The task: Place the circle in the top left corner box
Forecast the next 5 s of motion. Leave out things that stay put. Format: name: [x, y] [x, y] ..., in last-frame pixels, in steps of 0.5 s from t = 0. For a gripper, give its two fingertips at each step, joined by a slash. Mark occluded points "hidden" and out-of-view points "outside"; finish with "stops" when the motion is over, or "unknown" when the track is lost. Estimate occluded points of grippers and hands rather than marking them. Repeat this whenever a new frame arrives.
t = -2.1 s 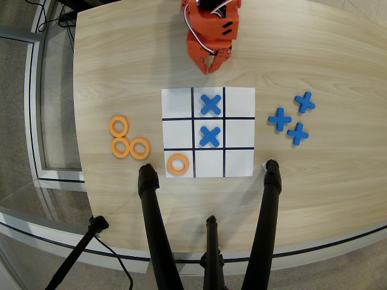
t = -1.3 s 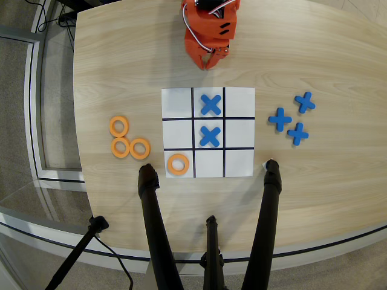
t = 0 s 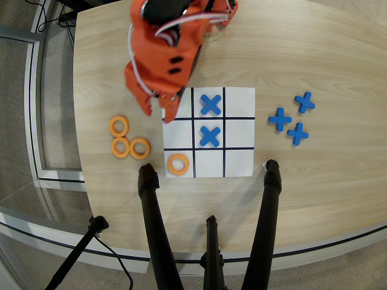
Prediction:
orange ring: [140, 149] [140, 149] [140, 149] [140, 147] [140, 146] [140, 144] [143, 136] [130, 101] [125, 81] [146, 108] [237, 144]
gripper: [154, 115]/[163, 119] [142, 146]/[150, 149] [142, 152]/[149, 156] [141, 152]/[147, 155] [142, 150]/[148, 153] [145, 144]/[151, 148] [150, 132]/[156, 135] [137, 94]/[143, 98] [138, 79]/[139, 79] [157, 114]/[159, 115] [248, 146]/[250, 145]

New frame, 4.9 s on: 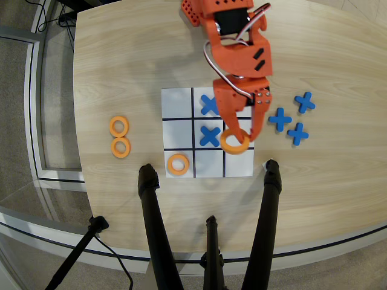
orange ring: [235, 141] [248, 155] [236, 165] [238, 166] [239, 164] [239, 162] stops
gripper: [240, 142]/[243, 141] [254, 157]/[256, 157] [243, 167]/[245, 167] [244, 168]/[246, 168] [245, 164]/[247, 164] [245, 164]/[248, 163] [244, 167]/[249, 166] [234, 156]/[240, 156] [211, 78]/[217, 78] [187, 67]/[187, 67] [151, 13]/[151, 13]

